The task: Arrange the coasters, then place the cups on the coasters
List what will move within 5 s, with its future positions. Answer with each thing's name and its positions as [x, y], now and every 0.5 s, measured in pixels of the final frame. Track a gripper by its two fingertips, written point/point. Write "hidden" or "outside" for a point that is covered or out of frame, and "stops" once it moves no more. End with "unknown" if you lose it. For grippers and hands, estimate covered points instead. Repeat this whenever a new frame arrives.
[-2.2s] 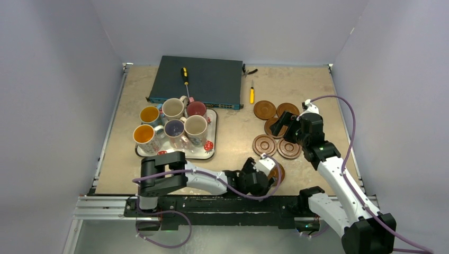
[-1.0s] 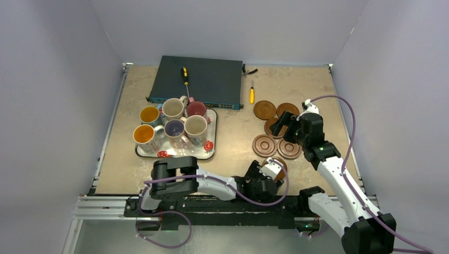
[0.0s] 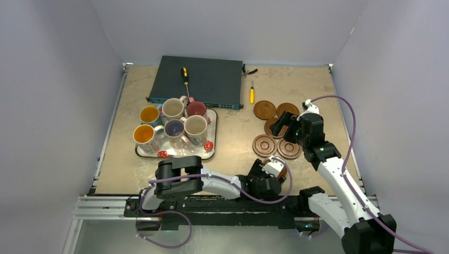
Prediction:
robot's left gripper: [261, 170]/[276, 180] [262, 170]/[277, 179] [264, 169]/[278, 179] [265, 169]/[280, 178] [264, 168]/[280, 179] [247, 167]/[264, 179] [228, 135]/[246, 145] [179, 91]/[199, 92] [161, 90]/[181, 88] stops
robot's right gripper: [271, 125]/[288, 131] [271, 125]/[288, 131] [271, 125]/[288, 131] [271, 126]/[288, 131] [271, 126]/[288, 131] [272, 126]/[289, 131] [270, 122]/[287, 125] [241, 124]/[258, 123] [205, 120]/[219, 116] [199, 122]/[209, 118] [202, 121]/[202, 121]

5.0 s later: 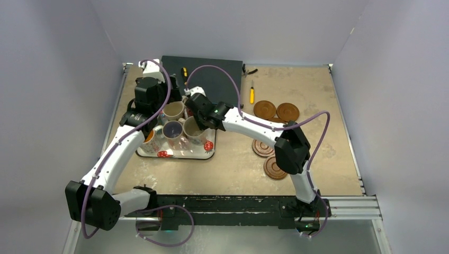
cream mug with blue print: [195, 131] [203, 135] [227, 124] [256, 109] [268, 101] stops
robot's left gripper: [158, 89]/[178, 87] [159, 89]/[179, 87] [154, 77]/[175, 73] [149, 77]/[170, 73] [153, 76]/[173, 73] [154, 76]/[174, 73] [154, 76]/[174, 73] stops
robot's right gripper: [202, 121]/[202, 121] [210, 126]/[211, 126] [239, 117]/[240, 116] [278, 96]/[279, 96] [281, 91]/[281, 91] [276, 89]/[277, 89] [276, 89]/[277, 88] [276, 91]/[276, 91] [275, 92]/[276, 92] [274, 92]/[277, 92] [272, 91]/[281, 90]

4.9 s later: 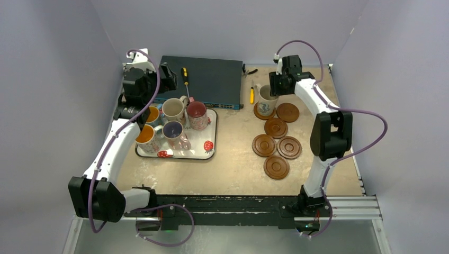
pink mug: [198, 115] [198, 115] [198, 115] [198, 115] [198, 115] [198, 115] [197, 118] [206, 120] [264, 97] [302, 91] [301, 98]
robot's left gripper: [157, 77]/[175, 74] [165, 81]/[182, 79] [163, 81]/[180, 78] [162, 81]/[179, 78] [162, 81]/[179, 78] [162, 81]/[179, 79] [162, 81]/[179, 79] [158, 80]/[176, 76] stops
robot's right gripper: [271, 91]/[280, 90] [281, 73]/[293, 73] [236, 88]/[248, 88] [200, 107]/[211, 106] [199, 109]/[208, 108] [201, 109]/[209, 109] [205, 110]/[205, 110] [215, 111]/[215, 111] [275, 82]/[276, 82] [318, 90]/[319, 90] [315, 97]/[316, 97]

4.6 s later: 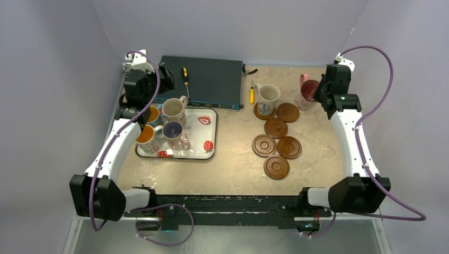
pink mug: [307, 94] [298, 100] [294, 104] stops
robot's left gripper: [156, 78]/[173, 74] [156, 78]/[173, 74] [156, 78]/[173, 74] [156, 78]/[174, 74] [157, 78]/[174, 75] [157, 79]/[174, 75] [157, 79]/[174, 75] [157, 79]/[174, 75] [157, 79]/[175, 76] [162, 90]/[180, 88] [159, 97]/[173, 97]
robot's right gripper: [321, 93]/[322, 93] [313, 96]/[313, 96] [306, 99]/[307, 99] [306, 98]/[306, 98] [304, 98]/[304, 98] [302, 98]/[303, 98] [301, 97]/[303, 97] [297, 94]/[306, 94] [308, 81]/[319, 83] [284, 77]/[296, 79] [274, 90]/[286, 91]

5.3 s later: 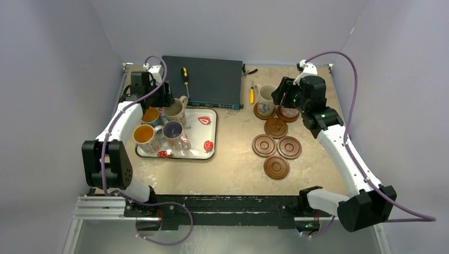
beige patterned mug: [175, 112] [177, 111] [194, 113] [197, 114] [197, 114] [198, 116] [199, 116] [199, 116] [201, 116] [219, 108] [246, 118]
robot's left gripper: [163, 101]/[174, 101] [169, 104]/[170, 104] [183, 106]/[183, 106] [185, 108]/[192, 107] [188, 106]/[194, 106] [190, 109]/[190, 109] [189, 111]/[189, 111] [189, 111]/[189, 111] [192, 110]/[193, 110] [173, 87]/[190, 88] [174, 93]/[190, 92]
robot's right gripper: [274, 92]/[286, 93] [273, 96]/[285, 97] [275, 96]/[286, 97] [274, 96]/[286, 97] [271, 98]/[282, 99] [267, 99]/[278, 100] [222, 106]/[233, 105] [200, 111]/[210, 110] [208, 109]/[209, 109] [228, 101]/[228, 101] [259, 115]/[260, 114]

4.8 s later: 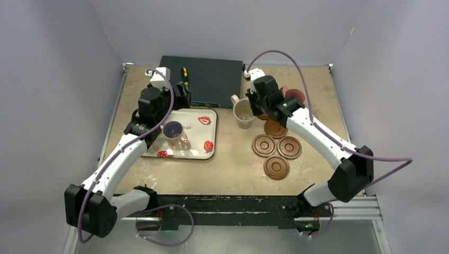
beige patterned mug: [243, 113] [250, 130] [242, 131] [238, 132] [238, 132] [238, 132] [238, 132] [256, 124] [270, 121] [276, 123] [277, 121]
robot's right gripper: [252, 105]/[253, 105] [256, 120]/[256, 120] [246, 120]/[246, 120] [242, 122]/[243, 121] [240, 117]/[251, 114] [246, 127]/[256, 127] [247, 128]/[249, 128] [260, 126]/[261, 126] [284, 121]/[286, 122] [287, 120]/[289, 120] [288, 117]/[289, 117]

